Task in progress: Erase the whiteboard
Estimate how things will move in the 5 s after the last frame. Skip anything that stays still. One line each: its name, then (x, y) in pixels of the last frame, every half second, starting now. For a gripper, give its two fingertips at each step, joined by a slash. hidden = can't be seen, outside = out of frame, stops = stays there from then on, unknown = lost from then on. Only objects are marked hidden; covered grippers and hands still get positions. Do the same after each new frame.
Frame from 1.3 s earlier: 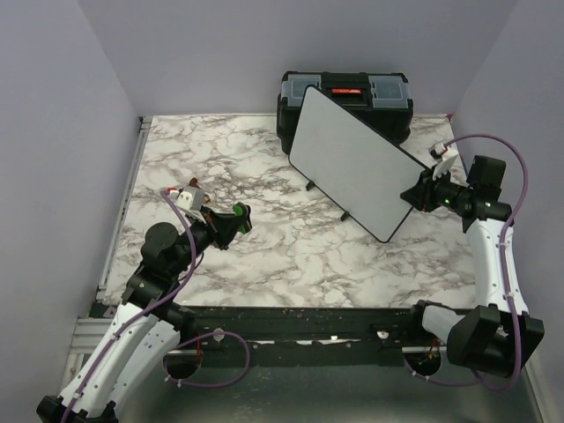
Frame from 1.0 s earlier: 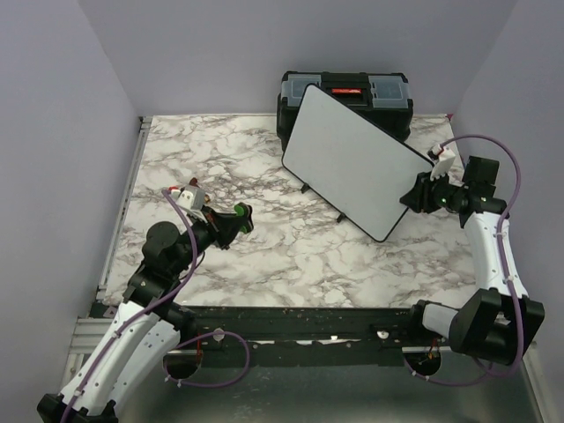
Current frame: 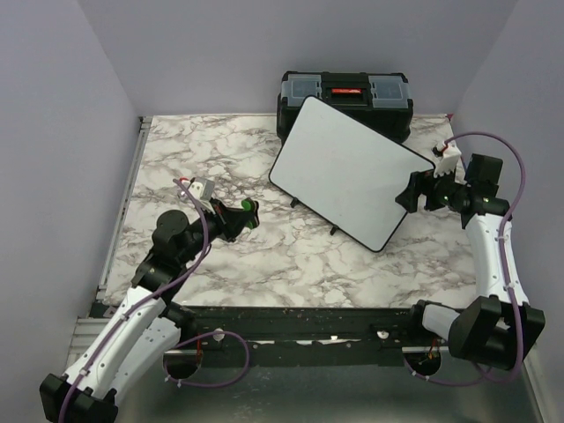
green and black bone-shaped eraser: (250, 213) (247, 217) (251, 228) (253, 232) (253, 232) (253, 232) (253, 232) (253, 232) (253, 232) (259, 235) (262, 236)
robot's left gripper: (252, 212)/(252, 212) (251, 202)/(251, 202) (231, 228)/(249, 229) (213, 192)/(241, 193) (198, 191)/(226, 195) (193, 201)/(222, 207) (194, 204)/(222, 210) (236, 225)/(243, 225) (243, 223)/(245, 223) (259, 228)/(261, 229) (248, 216)/(254, 216)
robot's right gripper: (398, 197)/(423, 190) (415, 176)/(448, 167) (408, 173)/(438, 164) (406, 160)/(434, 152) (404, 153)/(428, 146) (421, 142)/(450, 144) (422, 143)/(451, 147) (414, 155)/(440, 160) stops

